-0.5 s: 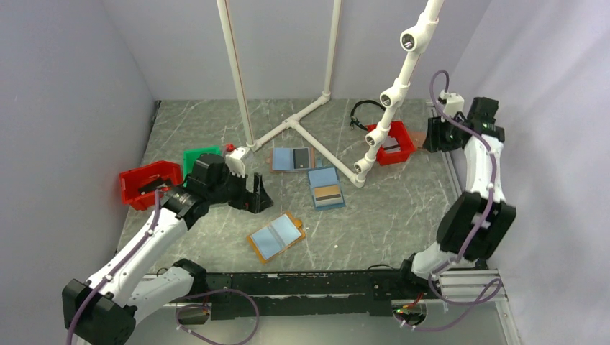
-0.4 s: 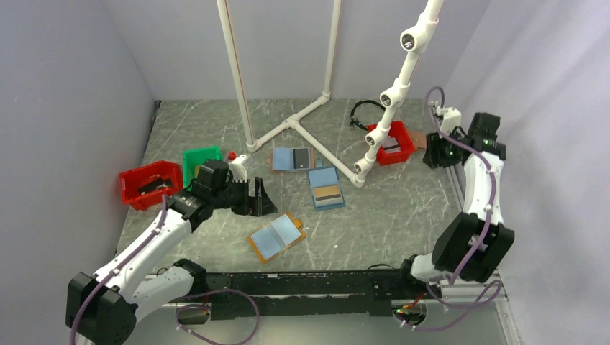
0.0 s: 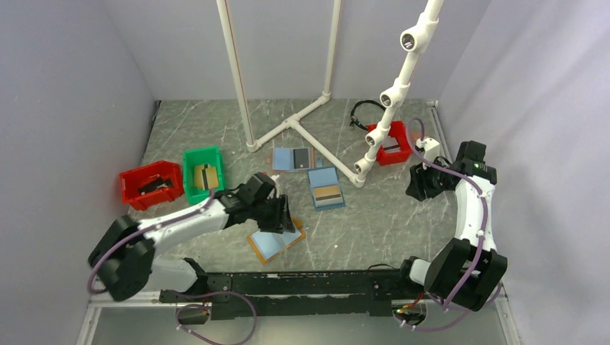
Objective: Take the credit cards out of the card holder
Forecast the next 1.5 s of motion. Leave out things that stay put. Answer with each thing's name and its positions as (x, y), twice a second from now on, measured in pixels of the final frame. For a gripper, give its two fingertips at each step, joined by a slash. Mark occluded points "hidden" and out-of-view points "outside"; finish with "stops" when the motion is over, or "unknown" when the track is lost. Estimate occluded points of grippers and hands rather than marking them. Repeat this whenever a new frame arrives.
orange card holder with blue sleeves: (276, 237) (271, 234) (259, 228) (257, 227)
robot's left gripper: (283, 230)/(294, 229) (277, 228)/(283, 227) (253, 197)/(272, 196) (240, 184)/(266, 187)
robot's right gripper: (407, 192)/(416, 186) (404, 193)/(413, 187) (409, 197)/(420, 189) (423, 179)/(451, 175)

